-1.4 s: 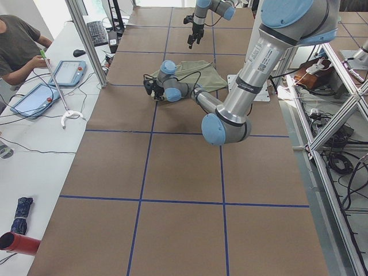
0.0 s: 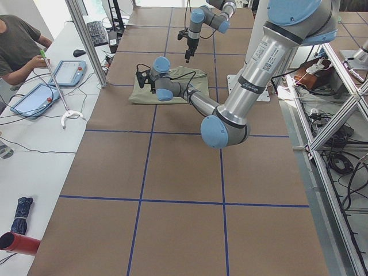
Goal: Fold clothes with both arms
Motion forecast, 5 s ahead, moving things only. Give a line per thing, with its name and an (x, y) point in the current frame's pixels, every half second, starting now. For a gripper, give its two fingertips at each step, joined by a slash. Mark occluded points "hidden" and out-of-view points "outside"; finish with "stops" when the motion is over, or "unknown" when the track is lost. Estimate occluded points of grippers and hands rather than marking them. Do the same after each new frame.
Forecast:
robot's right gripper: (188, 64)/(193, 57) (194, 72)/(196, 64) (200, 75)/(198, 66) (202, 78)/(199, 68) (204, 76)/(200, 67) (205, 77)/(202, 67) (205, 76)/(201, 66) (202, 63)/(198, 54) (201, 62)/(198, 53) (190, 75)/(187, 66) (183, 78)/(180, 69)

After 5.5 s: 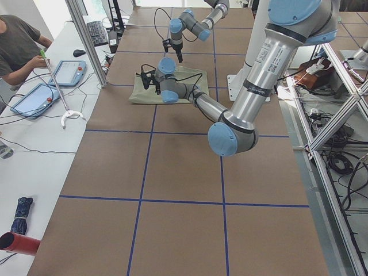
robot's right gripper: (181, 63)/(178, 54) (179, 63)/(177, 54) (166, 74)/(165, 65) (162, 76)/(160, 67) (155, 65)/(154, 56) (169, 63)/(170, 55) (185, 68)/(191, 62) (194, 72)/(201, 68) (197, 73)/(204, 70) (201, 73)/(202, 73) (201, 71)/(202, 71)

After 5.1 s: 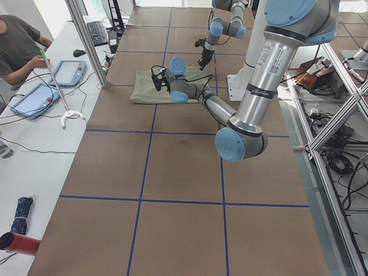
robot's left gripper: (168, 91)/(165, 83) (196, 93)/(191, 86) (209, 100)/(205, 94) (211, 103)/(207, 97) (206, 97)/(206, 96) (206, 85)/(206, 85) (218, 73)/(218, 73) (196, 66)/(195, 66) (168, 75)/(167, 74) (154, 84)/(154, 84) (142, 95)/(140, 88)
robot's right gripper: (202, 71)/(202, 70) (202, 70)/(203, 70) (202, 70)/(203, 70) (202, 70)/(203, 70) (202, 70)/(203, 70) (206, 70)/(207, 69) (213, 61)/(213, 61) (191, 52)/(192, 52) (172, 58)/(173, 58) (162, 66)/(163, 66) (150, 59)/(156, 56)

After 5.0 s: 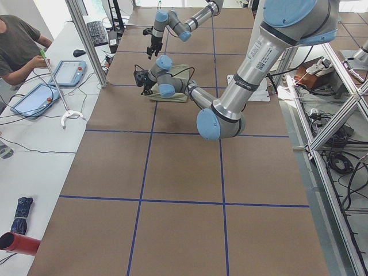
robot's left gripper: (142, 94)/(140, 88) (142, 108)/(142, 101) (134, 140)/(139, 133) (131, 166)/(138, 155) (138, 185)/(148, 167) (146, 193)/(155, 174) (149, 191)/(159, 173) (158, 183)/(167, 165) stops
robot's right gripper: (151, 59)/(156, 57) (150, 43)/(155, 39) (155, 26)/(157, 21) (165, 18)/(164, 13) (170, 17)/(169, 12) (171, 17)/(170, 12) (171, 19)/(171, 14) (176, 20)/(175, 15) (180, 19)/(178, 13) (179, 16)/(179, 9) (180, 13)/(180, 8)

